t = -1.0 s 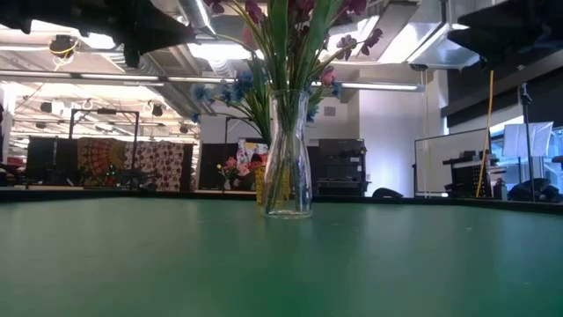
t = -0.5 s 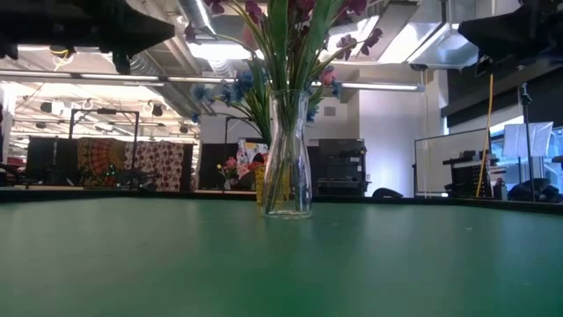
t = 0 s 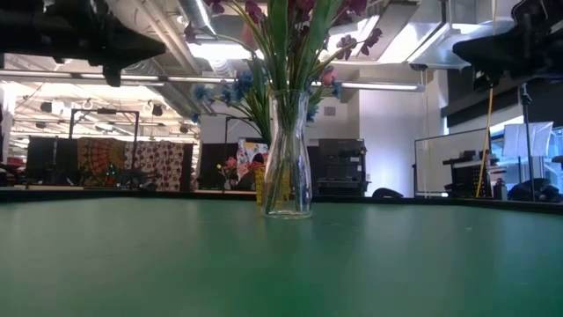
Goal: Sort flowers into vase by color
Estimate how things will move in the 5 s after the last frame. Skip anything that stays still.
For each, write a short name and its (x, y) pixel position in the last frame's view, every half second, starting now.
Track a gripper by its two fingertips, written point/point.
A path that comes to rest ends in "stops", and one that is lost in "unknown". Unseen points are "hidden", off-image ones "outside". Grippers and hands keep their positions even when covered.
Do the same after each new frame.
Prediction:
robot's left gripper: (167, 48)/(167, 48) (151, 57)/(151, 57) (151, 77)/(151, 77) (149, 75)/(149, 75) (146, 75)/(146, 75) (146, 81)/(146, 81) (145, 88)/(145, 88) stops
robot's right gripper: (455, 49)/(454, 50) (454, 55)/(454, 55) (461, 53)/(461, 53) (468, 45)/(468, 45) (468, 54)/(468, 54) (468, 67)/(468, 67) (459, 75)/(459, 75) stops

